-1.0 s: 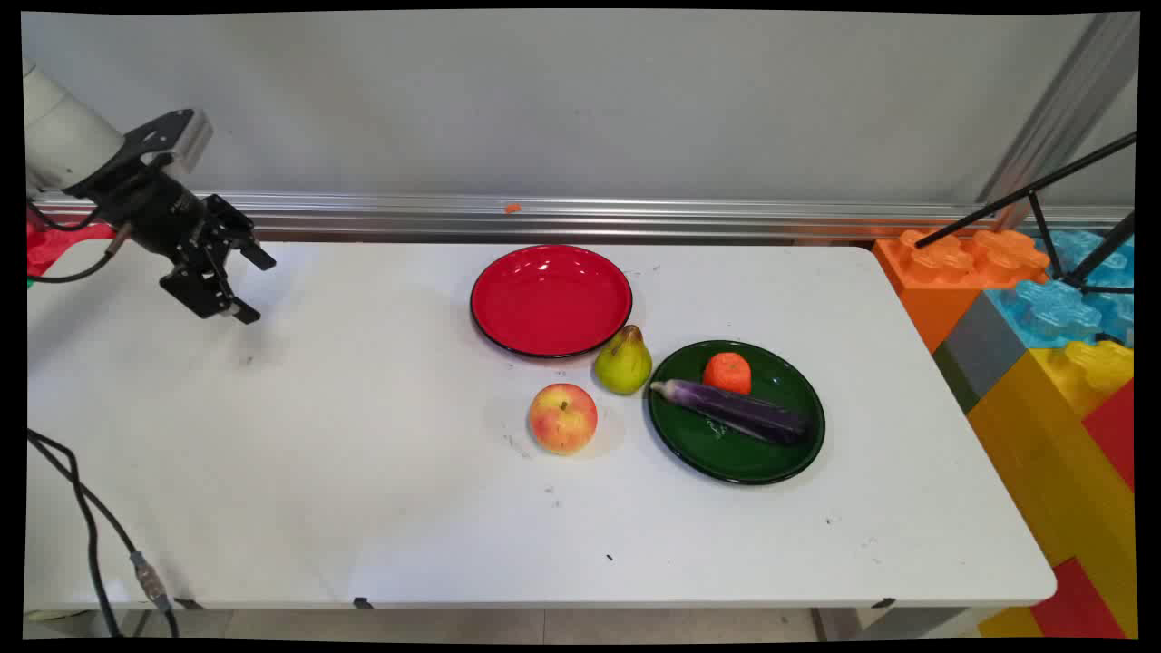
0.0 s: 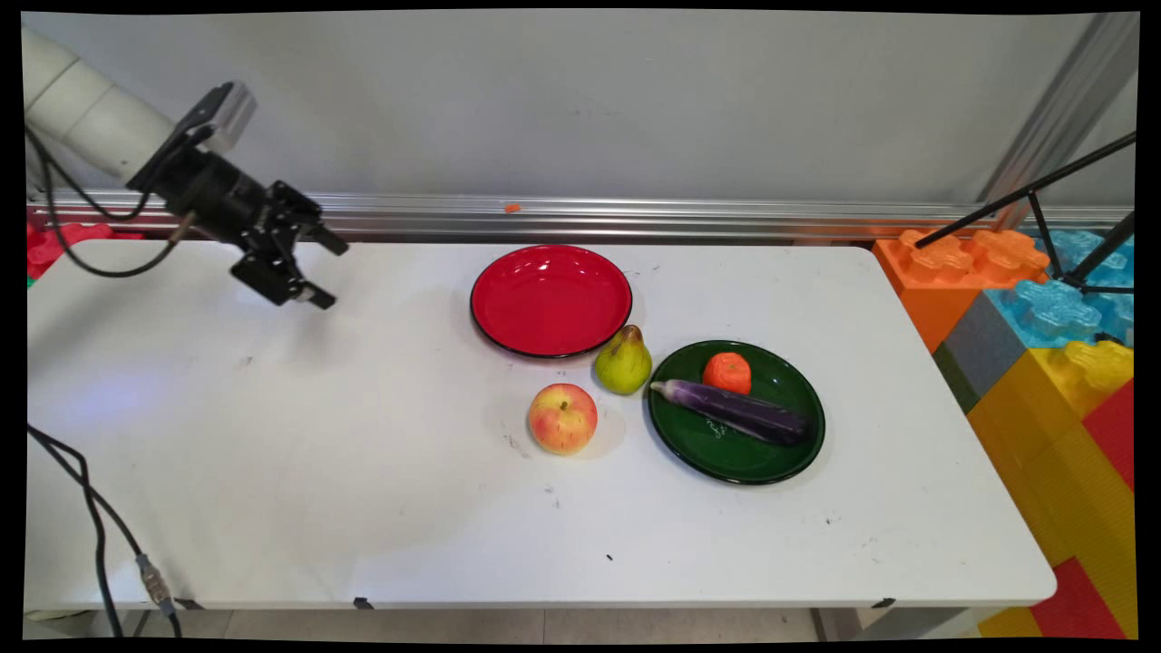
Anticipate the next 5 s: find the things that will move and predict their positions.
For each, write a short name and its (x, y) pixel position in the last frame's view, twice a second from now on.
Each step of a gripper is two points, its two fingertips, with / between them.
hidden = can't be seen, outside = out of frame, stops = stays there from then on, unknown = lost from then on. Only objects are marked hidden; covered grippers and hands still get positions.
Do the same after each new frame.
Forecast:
orange tangerine: (727, 375) (727, 375) (727, 375) (727, 375) (727, 375) (727, 375) (727, 375) (727, 375) (727, 375) (729, 371) (738, 346)
black robot gripper: (330, 301)/(343, 247) (415, 292)/(425, 237) (512, 285)/(515, 232) (612, 301)/(609, 247) (686, 328)/(677, 278) (708, 356)/(698, 308) (728, 370)/(716, 329) (739, 379)/(728, 346) (742, 380)/(732, 353) (745, 374)/(736, 349) (755, 348)/(744, 325)

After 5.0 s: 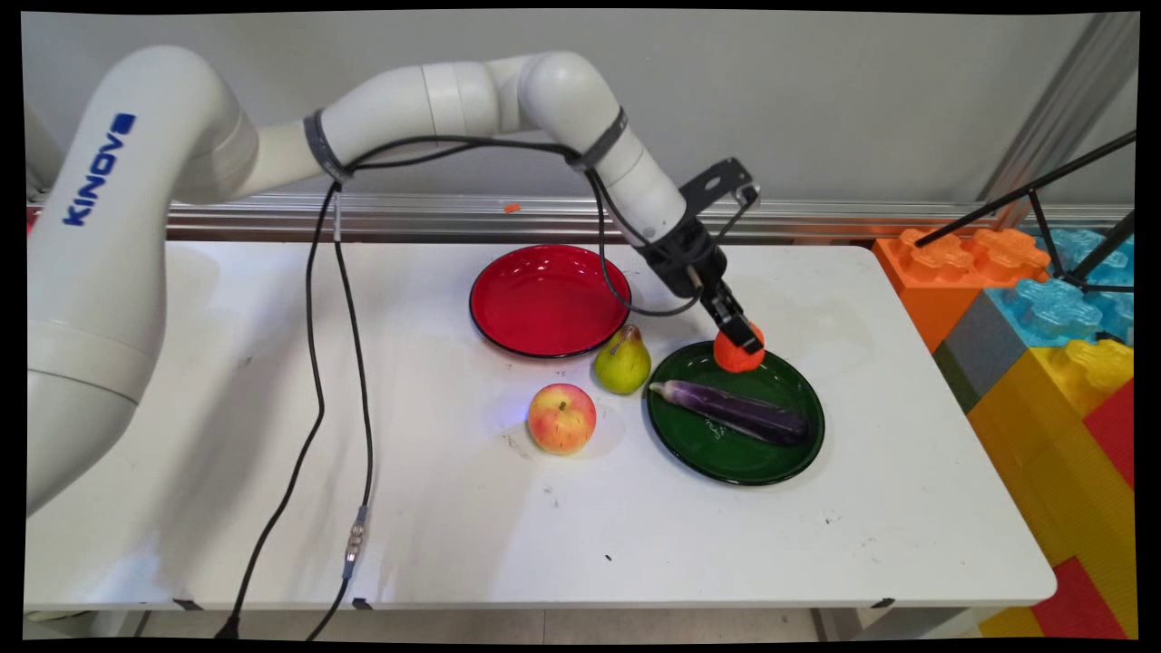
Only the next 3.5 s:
orange tangerine: (738, 346) (733, 321) (721, 314) (693, 343) (663, 393) (654, 445) (637, 468) (620, 488)
black robot gripper: (755, 348)/(744, 325) (751, 321)/(740, 297) (740, 312)/(730, 289) (712, 342)/(704, 316) (679, 394)/(674, 364) (668, 448)/(663, 416) (652, 473)/(646, 436) (636, 496)/(629, 454)

